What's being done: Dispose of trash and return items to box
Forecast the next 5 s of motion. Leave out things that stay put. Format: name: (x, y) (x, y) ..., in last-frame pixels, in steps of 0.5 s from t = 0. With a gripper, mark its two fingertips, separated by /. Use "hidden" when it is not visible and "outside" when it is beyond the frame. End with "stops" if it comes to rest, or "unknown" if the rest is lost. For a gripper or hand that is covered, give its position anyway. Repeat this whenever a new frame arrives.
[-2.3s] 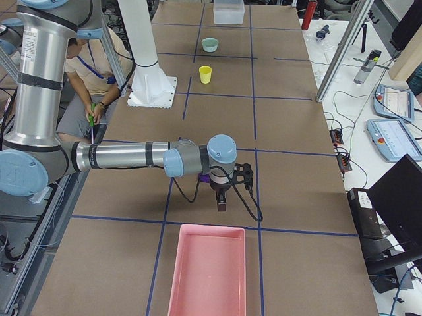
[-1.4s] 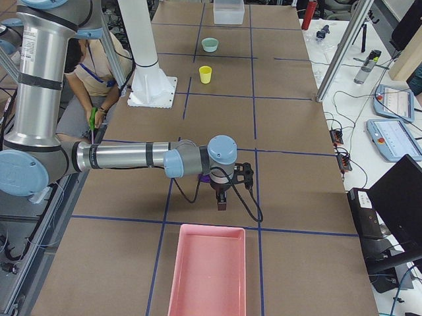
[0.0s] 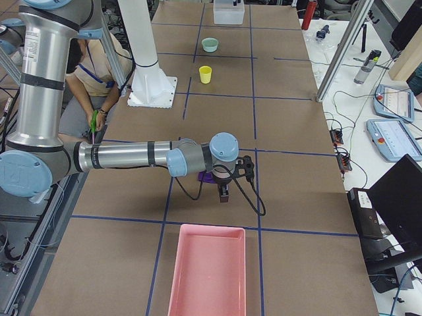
yellow cup: (205, 74) (205, 74) (205, 74) (205, 74) (206, 73) (211, 65) (217, 57) (224, 40) (232, 14) (234, 1) (229, 1)
robot's left gripper: (237, 5)/(234, 8) (223, 28)/(222, 30) (207, 50)/(208, 54) (204, 61)/(206, 67) (203, 65)/(204, 72) (203, 72)/(204, 76) (206, 68)/(207, 69) (226, 39)/(226, 39) (234, 12)/(234, 12) outside (228, 1)/(228, 2)

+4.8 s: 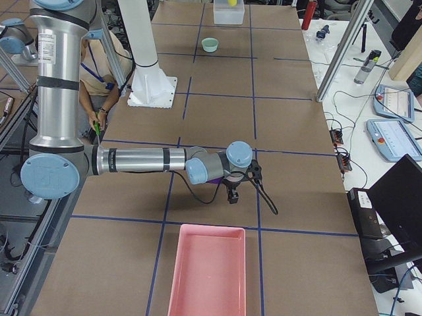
yellow cup: (232, 0) (226, 2) (224, 5) (222, 9) stops
purple cloth: (215, 174) (215, 174) (215, 174) (215, 174) (215, 174) (215, 174) (215, 174) (215, 174) (216, 173) (219, 169) (222, 166)
robot's left gripper: outside (226, 4)/(226, 4) (224, 7)/(224, 7) (222, 9)/(222, 9) (224, 7)/(220, 10) outside/(229, 4) (230, 12)/(227, 16) (226, 18)/(224, 22) (224, 21)/(222, 24) stops
robot's right gripper: (225, 179)/(230, 199) (225, 179)/(230, 199) (225, 180)/(229, 199) (225, 180)/(229, 200) (225, 180)/(229, 200) (225, 180)/(229, 199) (225, 177)/(229, 197) (225, 170)/(229, 189) (220, 157)/(221, 175) (216, 167)/(215, 182) (218, 166)/(218, 167)

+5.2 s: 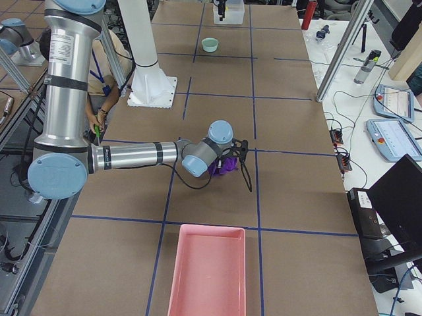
mint green bowl: (210, 45) (210, 45) (210, 45) (210, 45) (210, 45) (210, 45) (210, 45) (210, 45) (210, 44) (208, 34) hidden
purple cloth: (223, 165) (230, 177) (231, 199) (226, 222) (221, 245) (220, 251) (218, 257) stops
robot's left gripper: (222, 20)/(220, 23) (221, 20)/(219, 23) (220, 20)/(219, 23) (220, 21)/(218, 24) (214, 29)/(211, 32) (211, 32)/(209, 36) (210, 36)/(208, 41) (210, 43)/(209, 47) (210, 45)/(209, 46) (209, 34)/(209, 34) (220, 13)/(220, 13)
robot's right gripper: (222, 159)/(222, 160) (232, 162)/(232, 163) (235, 197)/(235, 199) (225, 232)/(225, 234) (224, 239)/(224, 241) (224, 228)/(226, 242) (230, 188)/(233, 212) (233, 158)/(235, 180) (232, 156)/(235, 177) stops

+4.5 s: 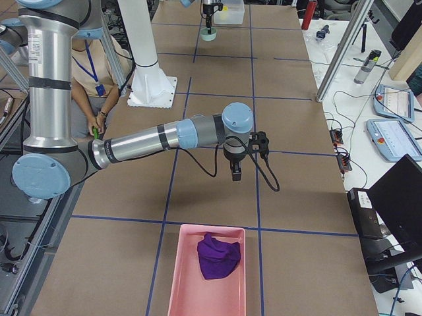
mint green bowl: (208, 34) hidden hidden hidden hidden (226, 7) stops
robot's left gripper: (209, 35)/(209, 35) (220, 14)/(219, 14) outside outside outside outside outside outside outside outside outside/(224, 1)
robot's right gripper: (233, 156)/(235, 177) (233, 155)/(235, 176) (233, 155)/(236, 176) (233, 155)/(236, 176) (231, 157)/(234, 178) (231, 158)/(233, 179) (231, 158)/(233, 179) (237, 161)/(241, 181) (237, 163)/(241, 184) (236, 167)/(239, 188) (232, 168)/(234, 190)

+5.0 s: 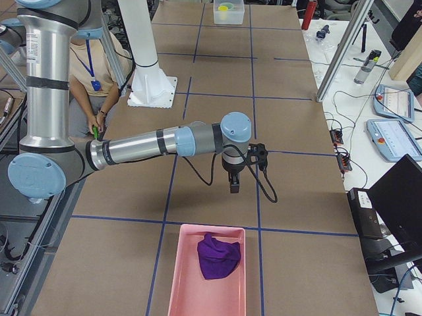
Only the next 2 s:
robot's right gripper: (232, 168)/(234, 190) (231, 168)/(233, 189) (228, 171)/(230, 193) (221, 180)/(226, 202) (215, 185)/(219, 207)

